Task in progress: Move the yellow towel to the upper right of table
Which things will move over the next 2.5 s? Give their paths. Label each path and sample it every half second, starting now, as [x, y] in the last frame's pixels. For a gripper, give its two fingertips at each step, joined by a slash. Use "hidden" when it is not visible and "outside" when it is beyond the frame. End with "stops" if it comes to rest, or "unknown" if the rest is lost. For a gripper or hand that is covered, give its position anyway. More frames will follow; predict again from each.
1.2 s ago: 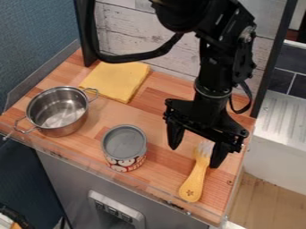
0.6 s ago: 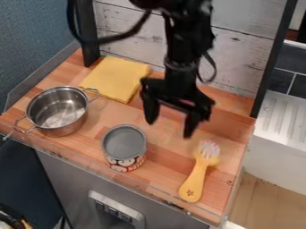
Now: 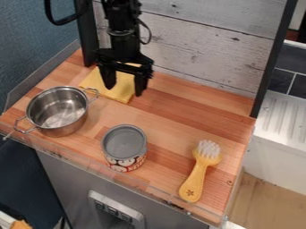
yellow towel: [116, 79] [116, 79] [124, 81] [145, 86] [175, 100] [208, 115]
black robot gripper: [109, 89]/[139, 96] [104, 80]/[127, 87] [113, 81]/[135, 89] [134, 86]/[158, 95] [164, 98]/[191, 108] [196, 112]/[227, 124]

